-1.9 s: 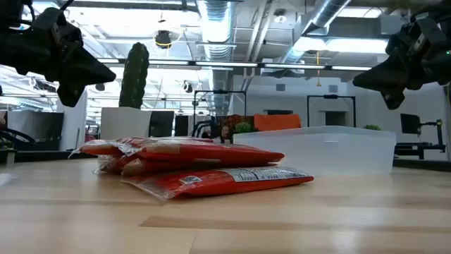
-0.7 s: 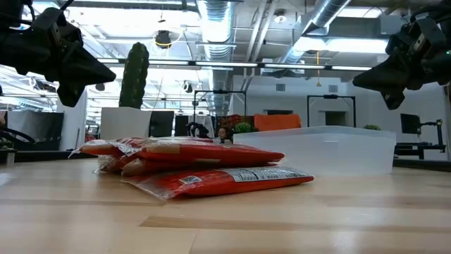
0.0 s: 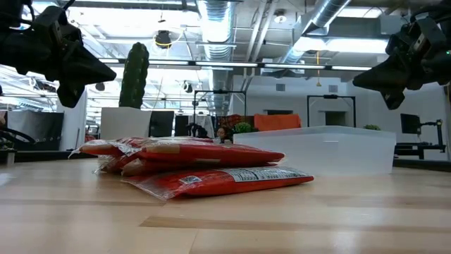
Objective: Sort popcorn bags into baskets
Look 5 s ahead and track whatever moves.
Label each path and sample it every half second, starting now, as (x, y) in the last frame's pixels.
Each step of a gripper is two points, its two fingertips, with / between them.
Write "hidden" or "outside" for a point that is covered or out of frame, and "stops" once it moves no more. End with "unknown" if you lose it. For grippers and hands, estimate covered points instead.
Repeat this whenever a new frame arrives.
robot's left gripper: (116, 75)/(116, 75) (119, 76)/(119, 76) (115, 77)/(115, 76) (119, 40)/(118, 25) (120, 18)/(121, 2) (130, 28)/(133, 13) (131, 75)/(137, 59) (140, 107)/(143, 95) (148, 121)/(151, 108) (149, 123)/(152, 110) (151, 136)/(153, 123)
robot's right gripper: (355, 82)/(354, 86) (355, 83)/(353, 83) (351, 64)/(350, 70) (346, 12)/(344, 19) outside outside/(395, 3) (220, 66)/(248, 115) (198, 88)/(222, 122) (228, 112)/(256, 142) (220, 127)/(246, 150) (231, 132)/(256, 154)

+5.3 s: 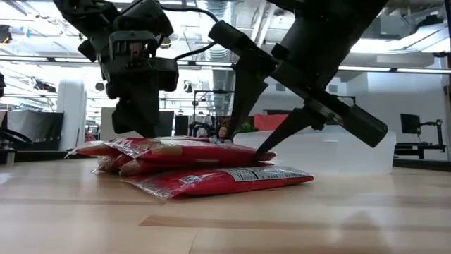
red popcorn bag: (218, 181) (179, 178) (173, 176) (170, 176) stops
red popcorn bag: (197, 153) (165, 155) (162, 155) (168, 149) (175, 142) (249, 130) (309, 174) stops
red popcorn bag: (173, 145) (158, 145) (158, 146) (167, 131) (176, 116) (224, 76) (231, 51) (289, 85) (292, 121) (291, 142) (292, 153)
red popcorn bag: (130, 148) (116, 150) (118, 152) (105, 152) (91, 152) (96, 152) stops
red popcorn bag: (189, 167) (159, 167) (158, 167) (147, 165) (136, 163) (136, 167) stops
red popcorn bag: (156, 164) hidden hidden hidden hidden (175, 165) stops
robot's left gripper: (157, 136)/(160, 122) (161, 134)/(163, 121) (148, 171)/(149, 162) (144, 170)/(145, 161) (149, 114)/(152, 96) (166, 48)/(168, 27) (160, 63)/(162, 45) (156, 63)/(158, 44) (156, 64)/(158, 45) (157, 65)/(159, 47) (158, 66)/(160, 48)
robot's right gripper: (232, 135)/(257, 156) (197, 156)/(216, 181) (184, 146)/(200, 169) (189, 153)/(194, 160) (197, 125)/(199, 127) (257, 65)/(260, 67) (245, 43)/(247, 46) (306, 69)/(309, 70) (306, 108)/(309, 109) (303, 130)/(308, 132) (297, 131)/(314, 136)

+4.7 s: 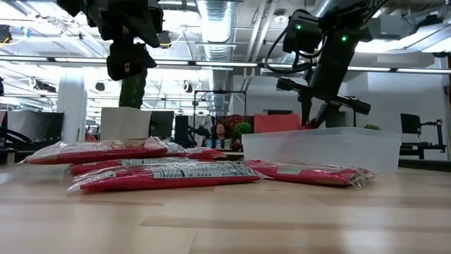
red popcorn bag: (292, 146) (292, 158) stops
robot's left gripper: (157, 65)/(159, 47) (158, 66)/(160, 48) (164, 65)/(165, 47) (204, 107)/(207, 87) (224, 112)/(229, 91) (237, 96)/(241, 74) (238, 106)/(243, 86) (238, 116)/(244, 103) (241, 156)/(250, 145) (244, 155)/(253, 145) (236, 173)/(245, 166)
robot's right gripper: (301, 131)/(310, 134) (291, 119)/(310, 126) (292, 75)/(310, 88) (348, 94)/(381, 117) (332, 97)/(360, 119) (354, 96)/(382, 116) (346, 114)/(397, 139) (336, 137)/(390, 166) (340, 142)/(394, 168) (326, 157)/(376, 180) (311, 168)/(359, 191)

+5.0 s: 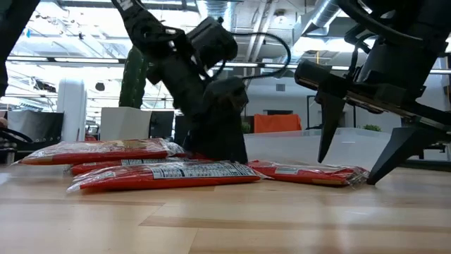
red popcorn bag: (166, 176) (161, 176) (156, 177) (127, 180) (108, 181) stops
red popcorn bag: (306, 174) (302, 173) (299, 172) (295, 171) (283, 129) (308, 127) (333, 125) (358, 123) (353, 142) (344, 156) (342, 160)
red popcorn bag: (93, 152) (92, 153) (90, 153) (73, 153) (61, 153) stops
red popcorn bag: (135, 168) (134, 168) (132, 168) (111, 168) (93, 168) stops
robot's left gripper: (236, 173)/(245, 166) (235, 189)/(244, 181) (235, 190)/(244, 182) (221, 164)/(228, 148) (207, 91)/(211, 70) (196, 47)/(196, 23) (185, 46)/(185, 22) (203, 55)/(207, 35) (208, 55)/(214, 37) (209, 61)/(215, 45) (171, 98)/(177, 91)
robot's right gripper: (311, 168)/(359, 191) (309, 170)/(354, 191) (329, 180)/(341, 185) (336, 174)/(337, 174) (317, 110)/(317, 110) (313, 61)/(313, 61) (349, 83)/(349, 83) (368, 105)/(368, 105) (361, 126)/(361, 126) (353, 129)/(354, 134) (333, 83)/(340, 94)

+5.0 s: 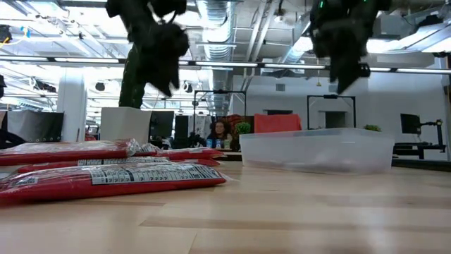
red popcorn bag: (61, 153) (61, 153) (51, 151) (41, 150) (34, 150) (31, 152) stops
red popcorn bag: (93, 168) (93, 168) (81, 165) (70, 161) (60, 160) (56, 160) stops
red popcorn bag: (172, 153) (172, 153) (174, 153) (175, 153) (178, 150) (180, 142) (183, 126) (183, 103) (184, 98) (186, 93) (194, 87)
red popcorn bag: (168, 165) (168, 165) (171, 166) (175, 167) (176, 168) (179, 167) stops
robot's left gripper: (171, 98)/(177, 91) (172, 125)/(177, 118) (165, 156)/(169, 151) (154, 164)/(155, 161) (154, 153)/(154, 153) (166, 123)/(166, 123) (170, 108)/(170, 108) (170, 78)/(170, 78) (170, 72)/(170, 72) (171, 74)/(171, 74) (179, 68)/(179, 68)
robot's right gripper: (333, 83)/(340, 94) (323, 54)/(334, 69) (306, 60)/(321, 79) (261, 85)/(284, 108) (245, 58)/(269, 85) (244, 56)/(266, 79) (227, 71)/(243, 89) (224, 75)/(236, 93) (221, 69)/(228, 88) stops

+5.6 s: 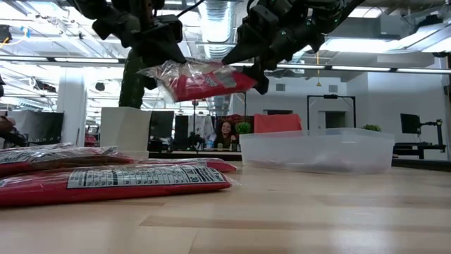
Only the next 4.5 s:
red popcorn bag: (202, 80) (204, 83) (221, 93) (253, 109) (285, 125) (288, 151) (288, 157) stops
robot's left gripper: (186, 61)/(186, 61) (187, 61)/(187, 61) (186, 72)/(187, 65) (183, 80)/(186, 60) (183, 82)/(187, 62) (183, 83)/(188, 65) (168, 101)/(171, 86) (167, 155)/(169, 148) (163, 179)/(163, 166) (160, 181)/(159, 181)
robot's right gripper: (224, 63)/(226, 87) (226, 71)/(226, 78) (236, 79)/(236, 79) (283, 89)/(283, 89) (295, 109)/(295, 109) (293, 131)/(296, 136) (295, 103)/(303, 112) (300, 53)/(306, 67) (311, 74)/(321, 90) (276, 91)/(292, 110)

